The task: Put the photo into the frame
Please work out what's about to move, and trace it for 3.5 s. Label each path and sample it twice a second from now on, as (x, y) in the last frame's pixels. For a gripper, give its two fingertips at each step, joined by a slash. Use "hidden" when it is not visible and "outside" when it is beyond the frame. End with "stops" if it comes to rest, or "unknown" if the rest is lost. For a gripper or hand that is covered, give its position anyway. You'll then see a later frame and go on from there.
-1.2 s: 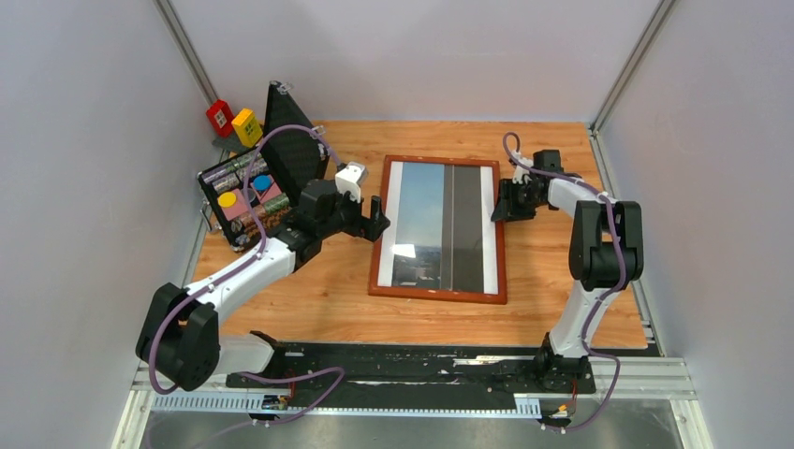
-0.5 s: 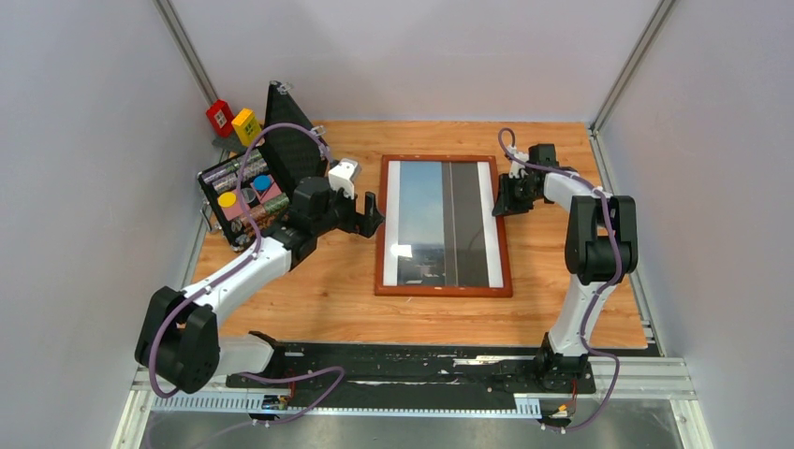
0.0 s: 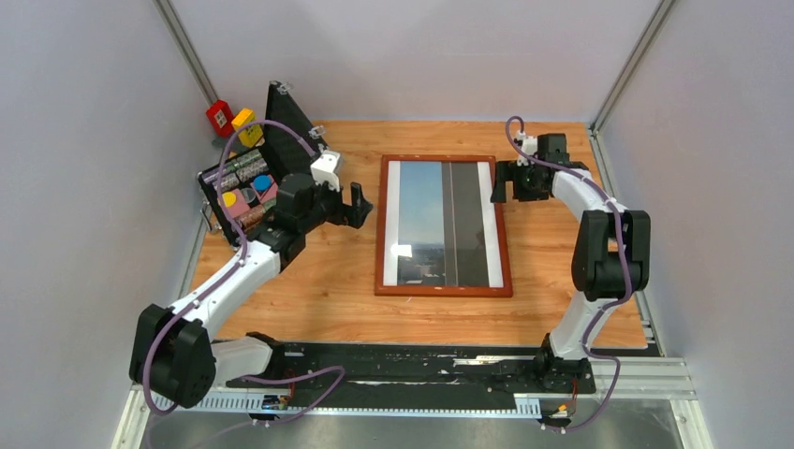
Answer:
robot's left gripper: (340, 195)/(371, 205) (295, 172)/(331, 176) (268, 169)/(307, 169) (247, 183)/(290, 186) (252, 201)/(293, 206) (256, 206)/(296, 211) stops
robot's right gripper: (493, 200)/(521, 199) (510, 197)/(544, 198) (539, 191)/(576, 195) (537, 208)/(576, 208) (536, 220)/(576, 219) stops

